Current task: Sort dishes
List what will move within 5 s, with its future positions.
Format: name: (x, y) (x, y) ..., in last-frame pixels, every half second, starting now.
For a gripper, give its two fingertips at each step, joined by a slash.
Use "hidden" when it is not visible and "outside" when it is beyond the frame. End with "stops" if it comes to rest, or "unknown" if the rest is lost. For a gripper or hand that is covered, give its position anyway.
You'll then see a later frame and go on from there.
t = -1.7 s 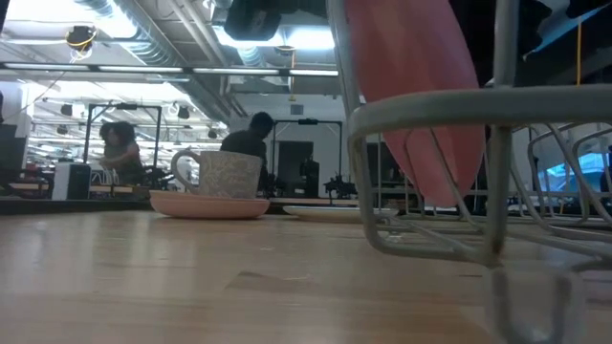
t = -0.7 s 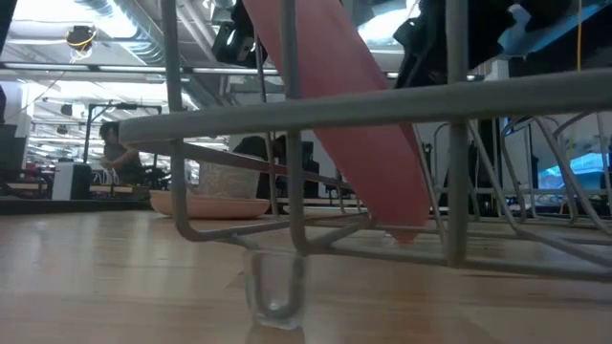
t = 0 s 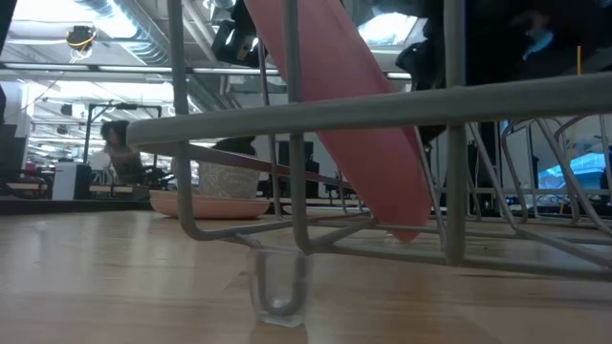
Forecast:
gray wire dish rack: (386, 141) (386, 141) (385, 141) (375, 141) (361, 141) (360, 141) (332, 140) (313, 139) (321, 140) (323, 141) (327, 138)
dark pink plate: (342, 97) (342, 98) (342, 99) (330, 98) (314, 96) (313, 95) (272, 98) (243, 100) (258, 98) (262, 98) (264, 100)
robot's left gripper: (309, 54)/(330, 22) (301, 71)/(321, 41) (314, 69)/(334, 38) (311, 69)/(330, 37) (311, 70)/(332, 39) (318, 68)/(338, 36) (288, 83)/(331, 17) (272, 81)/(321, 9) (295, 64)/outside (289, 72)/outside (290, 74)/outside
robot's right gripper: (404, 140)/(394, 139) (399, 147)/(388, 144) (401, 147)/(390, 145) (379, 137)/(376, 137) (378, 130)/(376, 133) (380, 131)/(377, 135) (376, 128)/(374, 133) (370, 123)/(368, 129) (355, 110)/(355, 118) (353, 109)/(353, 117) (408, 110)/(406, 120)

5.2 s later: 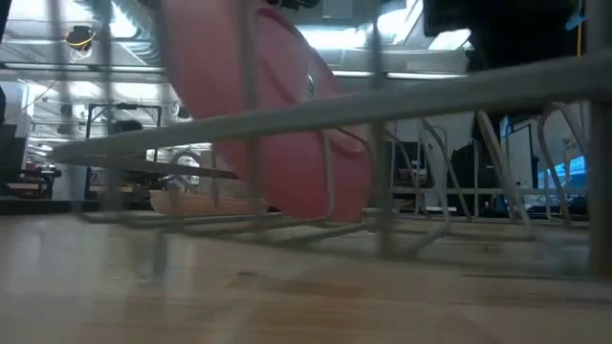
gray wire dish rack: (333, 136) (386, 131) (404, 129) stops
dark pink plate: (267, 101) (298, 113) (308, 117) stops
robot's left gripper: (289, 75)/outside (286, 74)/outside (260, 63)/outside (229, 75)/(253, 33) (190, 92)/(194, 73) (168, 95)/(177, 98) (141, 81)/(151, 82) (146, 113)/(168, 88) (165, 147)/(181, 135) (182, 160)/(193, 162) (180, 170)/(188, 174)
robot's right gripper: (465, 133)/(463, 136) (457, 139)/(457, 133) (452, 139)/(451, 134) (455, 128)/(453, 125) (421, 45)/(419, 51) (409, 21)/(407, 33) (434, 12)/(427, 29) (423, 17)/(418, 32) (420, 15)/(416, 30) (411, 7)/(407, 23) (411, 7)/(407, 24)

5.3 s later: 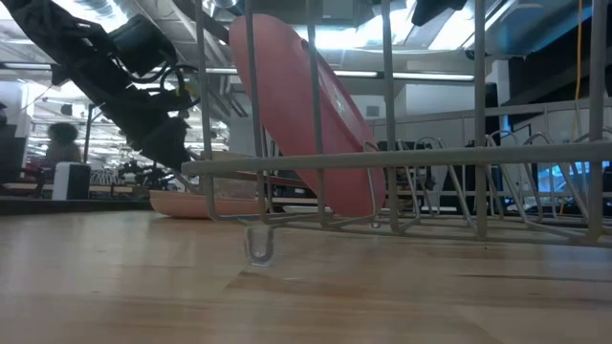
patterned mug: (224, 177) (222, 176) (208, 158) (195, 140) (176, 157) (157, 174) (142, 188) stops
robot's left gripper: (186, 168)/(195, 171) (191, 166)/(193, 167) (202, 146)/(204, 146) (165, 124)/(168, 125) (115, 149)/(120, 150) (105, 167)/(110, 167) (107, 172)/(124, 174) (113, 185)/(129, 183) (89, 203)/(104, 198) (164, 154)/(164, 144) (178, 154)/(174, 151)
robot's right gripper: (411, 7)/(408, 24) (411, 8)/(407, 24) (407, 11)/(404, 26) (407, 12)/(403, 26) (401, 15)/(399, 27) stops

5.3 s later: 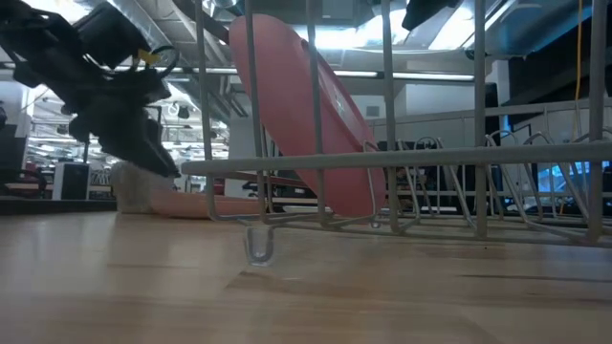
patterned mug: (142, 188) (142, 188) (142, 188) (142, 188) (141, 188) (136, 188) (130, 188) stops
peach plate: (207, 202) (207, 202) (206, 202) (202, 202) (199, 202) (192, 201) (189, 191) (222, 142) (239, 65) (271, 0) (345, 2)
peach plate: (208, 208) (208, 208) (207, 208) (203, 208) (200, 208) (192, 208) (182, 207) stops
robot's left gripper: (175, 171)/(169, 172) (176, 189)/(168, 197) (175, 188)/(171, 193) (169, 191)/(167, 193) (169, 192)/(166, 194) (168, 193)/(167, 193) (184, 180)/(184, 180) (225, 101)/(225, 101) (231, 5)/(231, 5) outside outside
robot's right gripper: (401, 16)/(398, 28) (400, 15)/(397, 27) (400, 15)/(397, 27) (400, 15)/(397, 27) (400, 15)/(397, 27) (400, 15)/(397, 27) (400, 15)/(397, 27) (405, 19)/(402, 31) (411, 10)/(410, 19) outside/(416, 3) outside

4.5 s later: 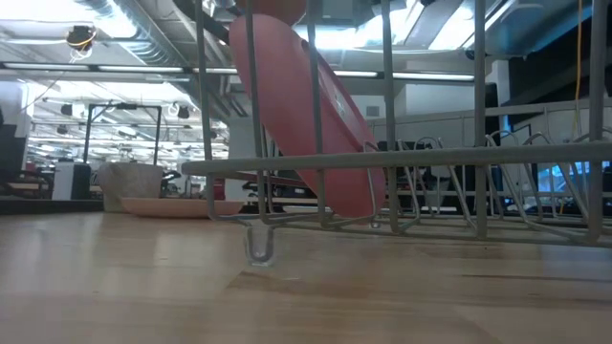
gray wire dish rack: (404, 129) (404, 129) (404, 129) (403, 129) (402, 130) (402, 130) (411, 130) (421, 131) stops
dark pink plate: (308, 117) (308, 117) (308, 117) (311, 122) (316, 130) (316, 130) (325, 132) (334, 134) stops
peach plate: (271, 0) (345, 2) (400, 23) (410, 57) (405, 75) (405, 75) (410, 75) stops
robot's right gripper: outside/(416, 3) outside outside (453, 10)/(448, 11) (457, 9)/(451, 12) outside outside outside outside outside outside

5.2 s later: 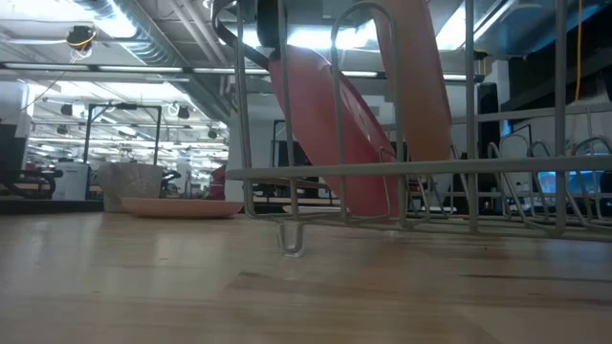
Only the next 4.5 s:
gray wire dish rack: (423, 131) (423, 131) (430, 131) (437, 131) stops
dark pink plate: (336, 135) (336, 135) (347, 133) (359, 132) (366, 131) stops
peach plate: (412, 76) (415, 84) (422, 103) (430, 122) (434, 134) stops
robot's left gripper: outside outside outside outside outside outside (177, 136)/(181, 137) (181, 175)/(184, 175) (181, 212)/(183, 215) (187, 208)/(187, 209)

